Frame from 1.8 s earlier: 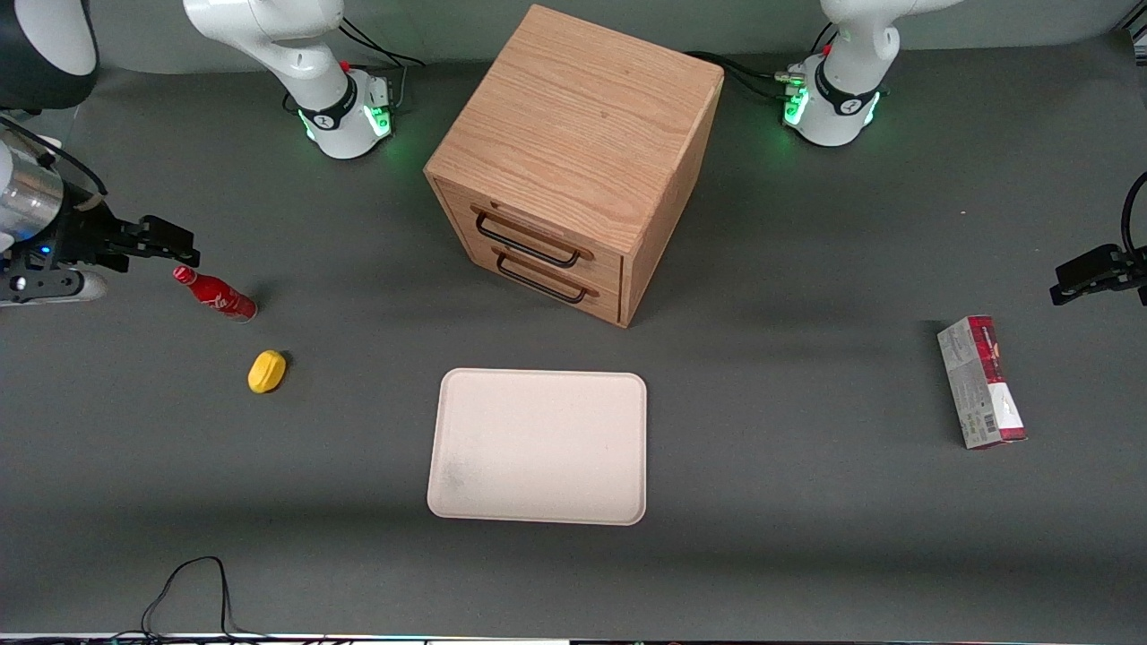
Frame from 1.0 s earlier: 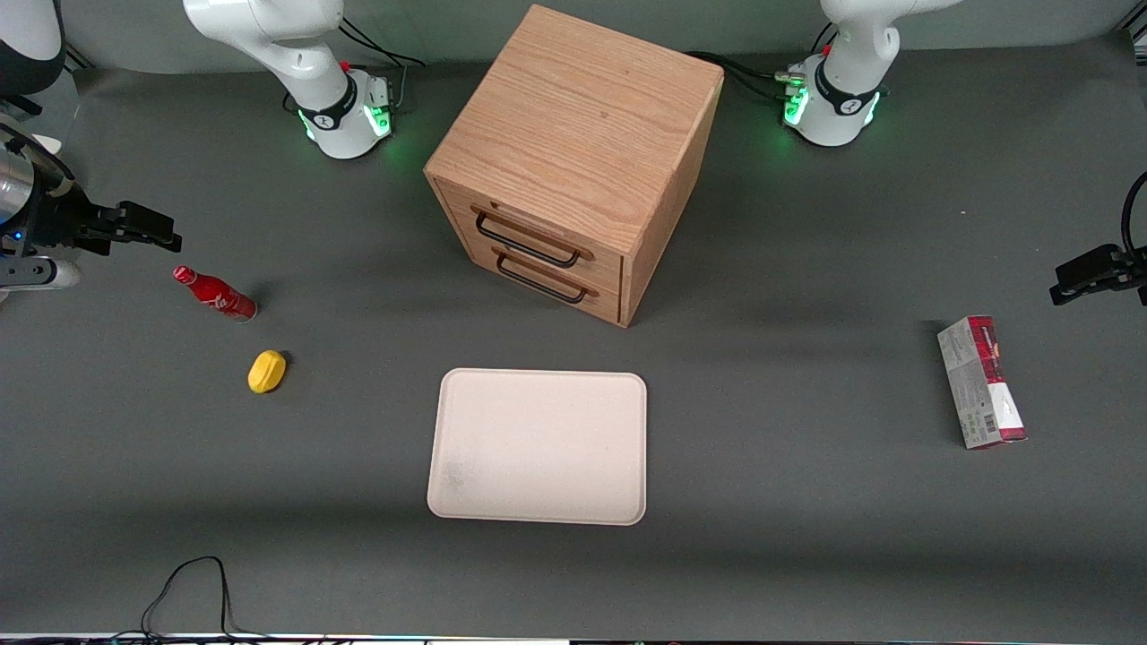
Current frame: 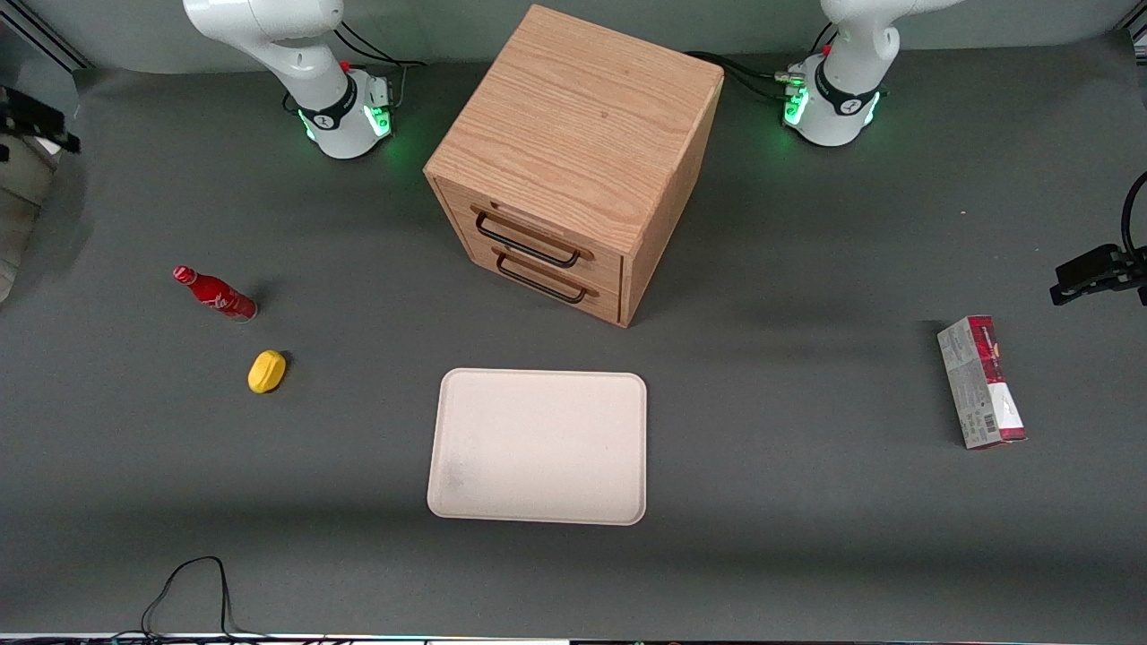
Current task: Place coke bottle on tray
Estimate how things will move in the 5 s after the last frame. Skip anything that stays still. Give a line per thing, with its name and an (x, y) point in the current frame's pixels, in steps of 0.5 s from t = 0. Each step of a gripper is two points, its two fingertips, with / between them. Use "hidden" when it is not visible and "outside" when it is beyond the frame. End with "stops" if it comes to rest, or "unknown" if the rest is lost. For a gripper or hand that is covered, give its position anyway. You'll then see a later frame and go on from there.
red coke bottle: (219, 296) (219, 296) (219, 296) (219, 296) (219, 296) (219, 296) (219, 296) (217, 297) (202, 293) (158, 279) (114, 265)
gripper: (11, 156)/(77, 148) (18, 144)/(80, 134) (70, 202)/(128, 192) (109, 246)/(162, 240) (143, 264)/(193, 258) (159, 280)/(208, 274) (162, 281)/(210, 276) (178, 282)/(202, 280) (183, 283)/(199, 281) (130, 263)/(148, 261) (35, 228)/(59, 226)

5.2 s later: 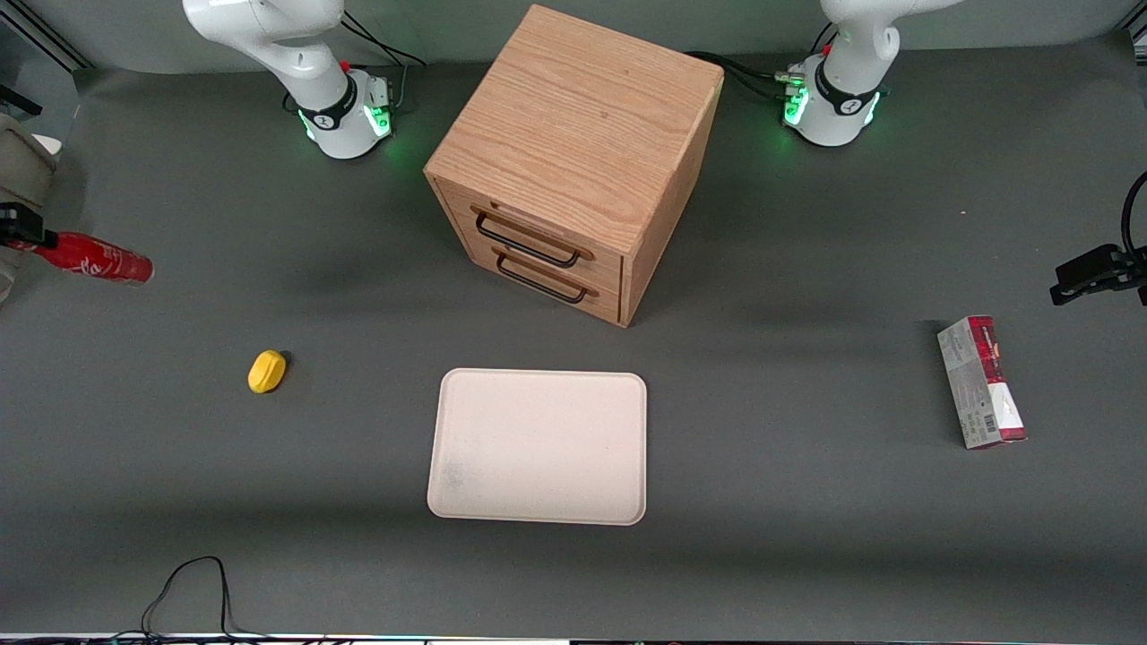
red coke bottle: (93, 258) (191, 318) (326, 397) (408, 444) (446, 475) (443, 473) stops
gripper: (33, 245)/(56, 243) (135, 305)/(157, 307) (288, 387)/(306, 395) (385, 437)/(403, 443) (418, 459)/(436, 463) (422, 461)/(440, 465) (412, 457)/(455, 466) (393, 448)/(447, 461) (283, 399)/(341, 409) (147, 283)/(209, 287) (100, 204)/(164, 206)

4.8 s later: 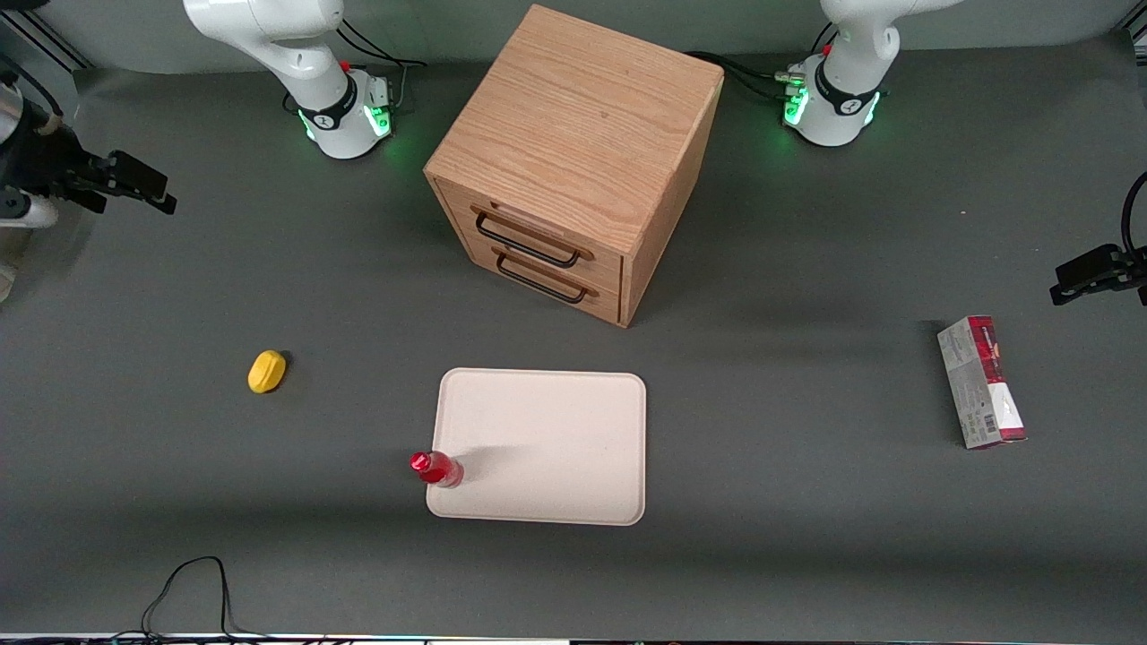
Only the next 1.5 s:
gripper: (108, 209)/(172, 210) (97, 210)/(160, 212) (104, 232)/(164, 235) (119, 254)/(178, 257)

